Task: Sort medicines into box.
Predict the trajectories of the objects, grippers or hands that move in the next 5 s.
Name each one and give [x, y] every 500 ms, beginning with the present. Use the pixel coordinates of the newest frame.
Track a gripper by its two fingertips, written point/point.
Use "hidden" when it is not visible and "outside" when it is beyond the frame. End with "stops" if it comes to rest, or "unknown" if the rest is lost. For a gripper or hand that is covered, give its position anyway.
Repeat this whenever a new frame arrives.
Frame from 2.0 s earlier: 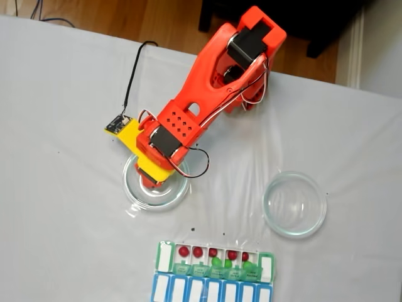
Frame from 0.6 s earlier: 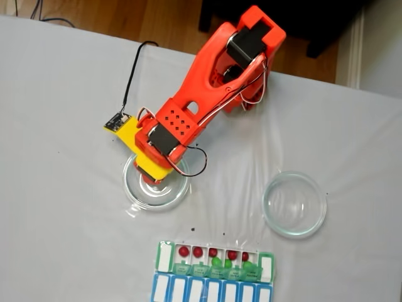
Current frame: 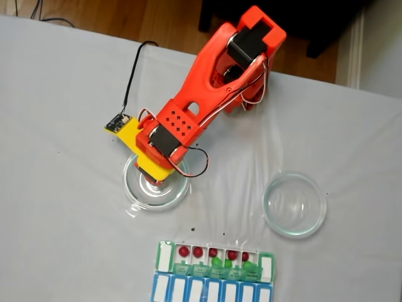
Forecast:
gripper: [160, 171]/[166, 161] [161, 171]/[166, 162] [158, 191]/[162, 182] [190, 219]/[191, 208] [202, 248]/[203, 237] [203, 254]/[203, 244] [203, 261]/[204, 250] [197, 251]/[197, 239] [188, 236]/[189, 224] [177, 207]/[176, 195] [165, 175]/[162, 162]

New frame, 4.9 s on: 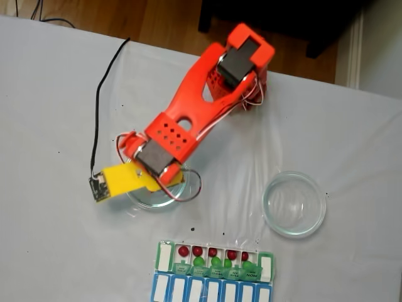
gripper: [166, 177]/[163, 164] [164, 165]/[161, 153] [166, 170]/[163, 157] [167, 175]/[163, 160] [166, 176]/[162, 160] stops

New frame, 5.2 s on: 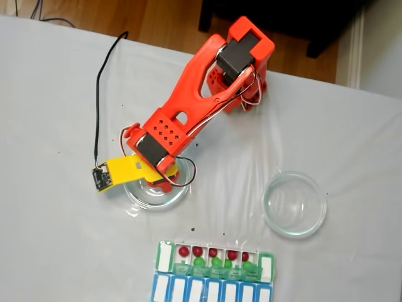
gripper: [167, 174]/[161, 158] [168, 172]/[162, 157] [167, 170]/[162, 156] [167, 168]/[163, 155] [167, 165]/[163, 155] [166, 165]/[163, 155] [163, 165]/[161, 155] [177, 188]/[175, 177] [181, 215]/[181, 204] [182, 233]/[182, 223] [185, 249]/[185, 238]

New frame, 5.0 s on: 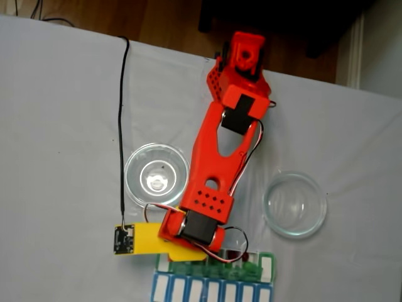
gripper: [185, 249]/[185, 238] [182, 255]/[182, 244] [181, 256]/[182, 246] [183, 257]/[183, 247] [184, 258]/[184, 247] [178, 251]/[177, 239] [189, 240]/[186, 227] [229, 254]/[230, 242] [252, 269]/[253, 257] [252, 275]/[253, 264] [248, 279]/[250, 268]

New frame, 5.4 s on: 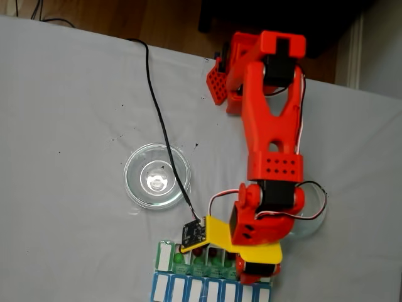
gripper: [246, 282]/[247, 272] [252, 280]/[253, 269] [259, 274]/[259, 264] [262, 263]/[262, 253] [262, 263]/[262, 253] [262, 271]/[261, 261] [254, 278]/[254, 268] [242, 280]/[244, 270] [250, 287]/[251, 276] [253, 276]/[254, 266] [254, 267]/[255, 257]

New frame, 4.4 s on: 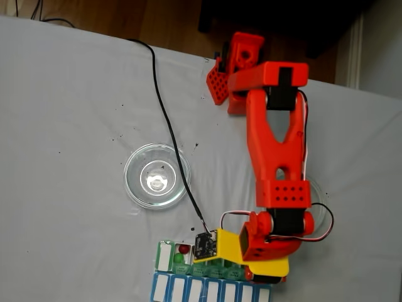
gripper: [253, 277]/[254, 267] [254, 268]/[255, 258] [254, 262]/[255, 252] [253, 257]/[254, 247] [252, 252]/[253, 242] [241, 262]/[242, 252] [236, 279]/[237, 269] [243, 290]/[245, 279] [238, 280]/[240, 269] [234, 266]/[236, 255] [235, 261]/[237, 251]

